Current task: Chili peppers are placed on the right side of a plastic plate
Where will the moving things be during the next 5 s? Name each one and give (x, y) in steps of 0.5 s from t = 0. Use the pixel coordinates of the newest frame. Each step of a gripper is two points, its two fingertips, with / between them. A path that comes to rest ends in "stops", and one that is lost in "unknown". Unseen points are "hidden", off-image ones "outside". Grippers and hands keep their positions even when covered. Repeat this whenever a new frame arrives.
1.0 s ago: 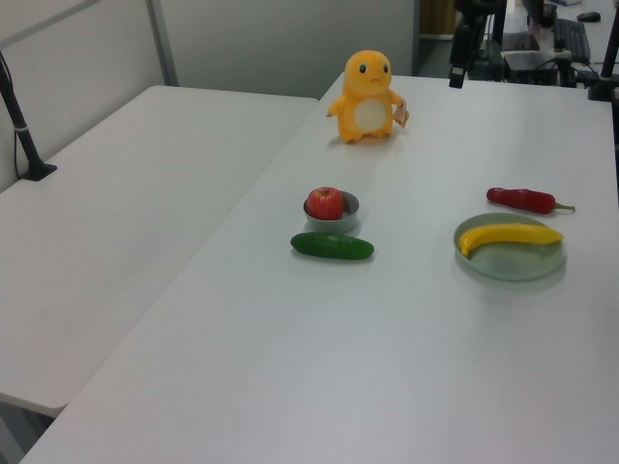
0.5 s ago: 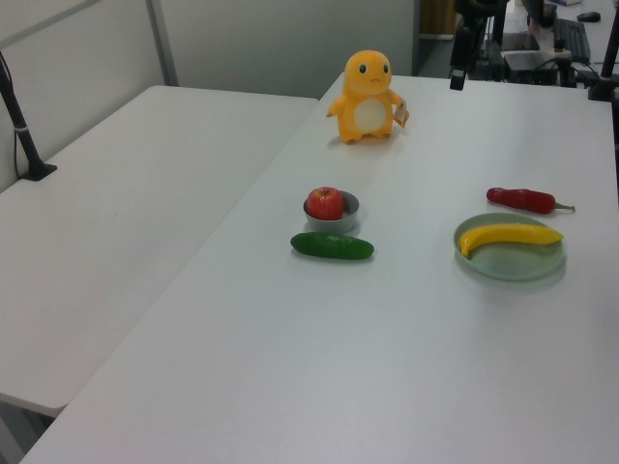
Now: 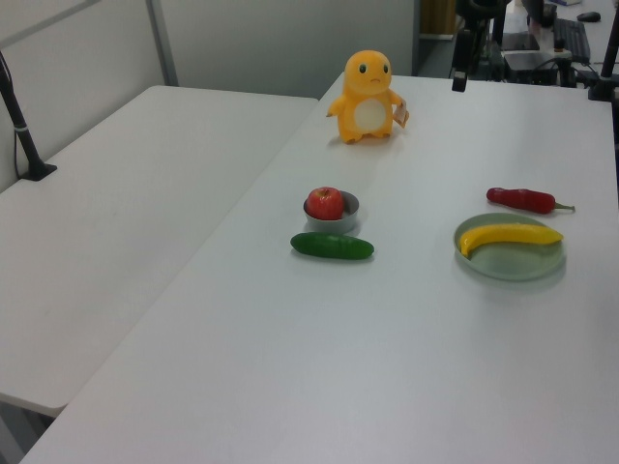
red chili pepper: (524, 200) (524, 200) (524, 200) (524, 200) (524, 200) (528, 196) (526, 193) (522, 188) (514, 196) (513, 199) (512, 209)
black robot gripper: (458, 91)/(472, 73) (470, 107)/(483, 89) (488, 145)/(499, 127) (501, 188)/(511, 168) (503, 199)/(510, 183) (507, 197)/(509, 188) (505, 193)/(507, 184) (501, 190)/(503, 180) (494, 197)/(496, 188) (493, 199)/(495, 189) (487, 198)/(493, 182)

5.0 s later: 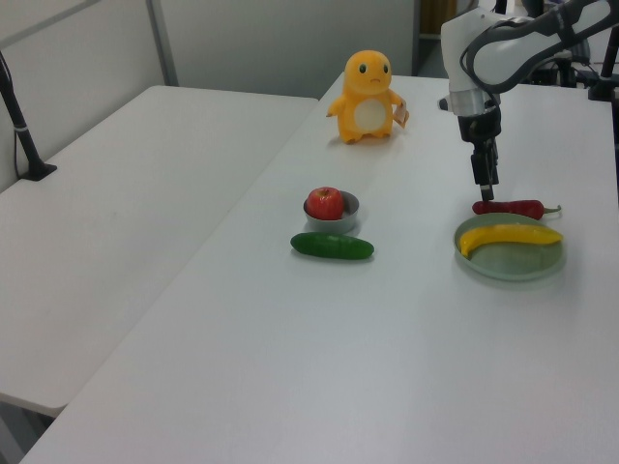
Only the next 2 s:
black robot gripper: (487, 199)/(493, 183) (475, 163)/(483, 147) (466, 107)/(479, 93) (469, 72)/(482, 59) (458, 65)/(471, 52)

